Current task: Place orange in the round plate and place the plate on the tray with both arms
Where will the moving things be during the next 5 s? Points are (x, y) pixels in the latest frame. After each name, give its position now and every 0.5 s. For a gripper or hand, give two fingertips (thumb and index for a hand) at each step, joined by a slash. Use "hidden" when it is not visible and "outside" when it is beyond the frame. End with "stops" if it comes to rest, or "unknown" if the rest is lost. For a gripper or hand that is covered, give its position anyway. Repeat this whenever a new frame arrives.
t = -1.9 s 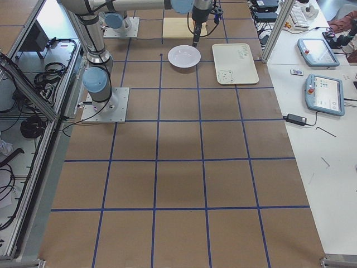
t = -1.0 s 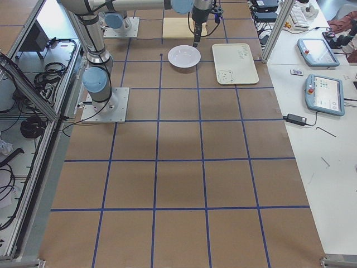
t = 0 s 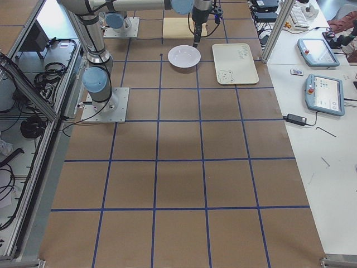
orange: hidden hidden hidden hidden (192, 26) (190, 36) (186, 47) (186, 51) stops
robot's left gripper: outside (198, 1)/(199, 8) (198, 11)/(198, 19) (197, 17)/(198, 24) (195, 19)/(195, 24) (188, 32)/(189, 38) (183, 48)/(185, 54) (185, 43)/(188, 51) (189, 17)/(192, 23) outside/(190, 2) outside
robot's right gripper: (196, 36)/(195, 47) (196, 36)/(195, 47) (196, 36)/(195, 47) (196, 36)/(195, 47) (196, 36)/(195, 47) (196, 37)/(195, 48) (196, 39)/(196, 50) (196, 40)/(196, 51) (198, 45)/(197, 55) (199, 48)/(198, 60) (197, 58)/(197, 71)

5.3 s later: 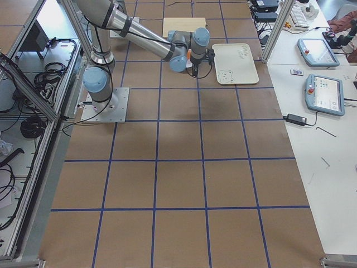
white round plate: (184, 56) (184, 56) (184, 56) (184, 56) (184, 56) (189, 55) (195, 53) (203, 53) (216, 55) (229, 58) (231, 58)
human hand: outside outside outside outside outside outside outside (301, 12)/(295, 13) (303, 12)/(298, 13) (306, 13)/(301, 14) (336, 22)/(332, 21)
robot's right gripper: (194, 62)/(194, 75) (191, 63)/(191, 76) (189, 59)/(189, 71) (188, 60)/(189, 71) (188, 62)/(189, 69) (190, 64)/(190, 65) (198, 60)/(199, 61) (212, 58)/(212, 59) (231, 62)/(231, 63) (234, 66)/(234, 67) (234, 64)/(234, 71)

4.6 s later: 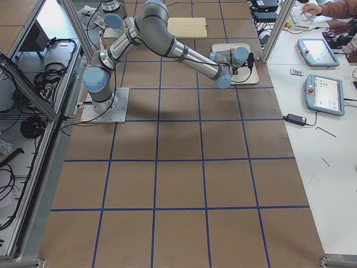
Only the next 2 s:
human hand: (306, 13)/(301, 14) (340, 23)/(336, 23) outside outside outside
robot's right gripper: (234, 66)/(234, 67) (234, 64)/(234, 71) (235, 57)/(235, 70) (218, 45)/(217, 58) (200, 35)/(199, 47)

